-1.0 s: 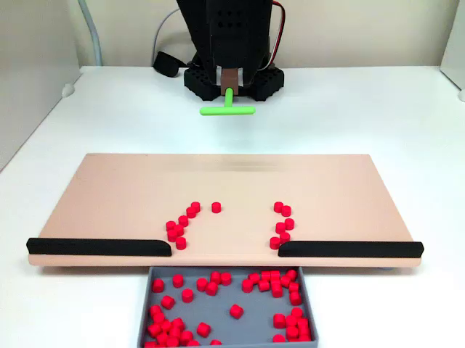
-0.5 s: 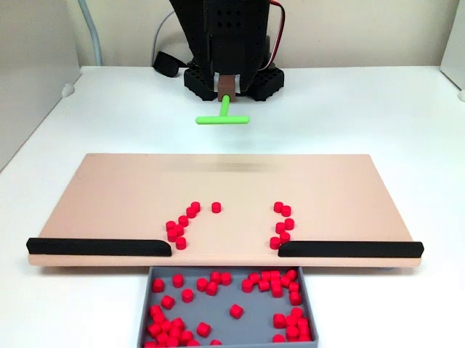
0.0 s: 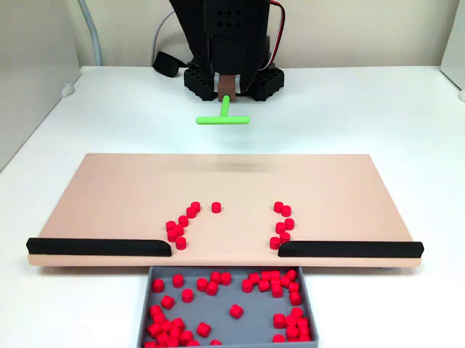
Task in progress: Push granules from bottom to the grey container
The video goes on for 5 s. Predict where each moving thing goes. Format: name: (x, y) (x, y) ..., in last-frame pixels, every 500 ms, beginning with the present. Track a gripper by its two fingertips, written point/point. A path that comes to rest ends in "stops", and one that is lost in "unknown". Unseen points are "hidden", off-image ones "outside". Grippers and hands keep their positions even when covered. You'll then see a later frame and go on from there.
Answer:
green T-shaped pusher with brown handle: (225, 102) (225, 102) (226, 102) (228, 103) (228, 109) (226, 123) (221, 137) (220, 150) (222, 161) (223, 172) (220, 183)
black gripper: (215, 90)/(239, 91) (215, 90)/(239, 91) (216, 90)/(240, 91) (217, 91)/(241, 91) (217, 97)/(241, 97) (214, 109)/(239, 109) (209, 122)/(234, 123) (209, 136)/(233, 136) (209, 146)/(235, 147) (210, 157)/(235, 157) (207, 167)/(234, 167)

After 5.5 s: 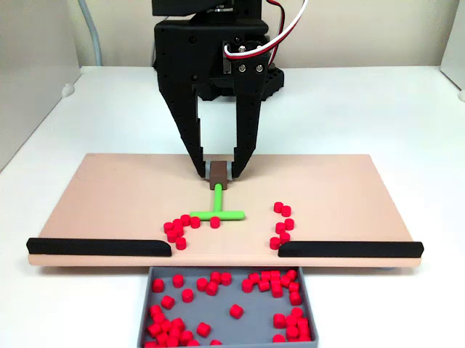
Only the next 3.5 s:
green T-shaped pusher with brown handle: (218, 194) (215, 219) (211, 245) (224, 231) (227, 152) (232, 113) (228, 102) (227, 102)
red granule: (214, 222) (201, 255) (187, 288) stops
red granule: (195, 222) (188, 262) (181, 303) stops
red granule: (181, 243) (176, 269) (171, 296) stops
black gripper: (205, 176)/(232, 177) (202, 199)/(232, 200) (199, 223)/(231, 223) (211, 207)/(242, 207) (212, 134)/(244, 135) (218, 100)/(246, 100) (216, 91)/(241, 91) (215, 91)/(240, 91)

